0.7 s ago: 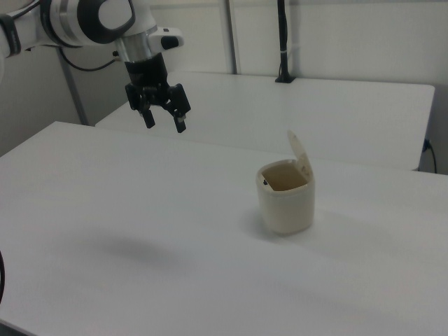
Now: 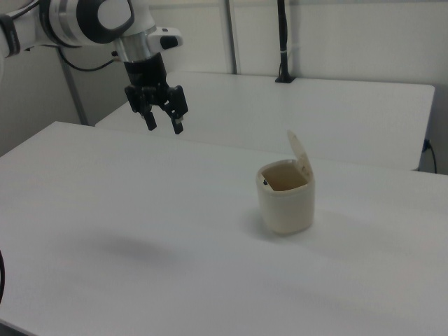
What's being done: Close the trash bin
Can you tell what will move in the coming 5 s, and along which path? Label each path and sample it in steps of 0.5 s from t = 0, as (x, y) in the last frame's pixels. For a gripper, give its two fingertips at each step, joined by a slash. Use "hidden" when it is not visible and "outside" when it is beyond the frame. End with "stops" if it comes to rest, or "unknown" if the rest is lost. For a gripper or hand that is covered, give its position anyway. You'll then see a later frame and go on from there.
cream trash bin lid: (300, 155) (300, 155) (300, 155) (300, 155) (300, 155) (297, 156) (294, 159) (290, 166) (286, 173) stops
gripper: (180, 132)/(155, 129) (170, 134)/(167, 134) (201, 129)/(201, 129) (263, 123)/(262, 123) (303, 121)/(303, 121) (308, 132)/(308, 132) (292, 153)/(292, 153) (277, 175)/(277, 175) (277, 177)/(277, 177) (275, 162)/(275, 162) (205, 135)/(205, 135)

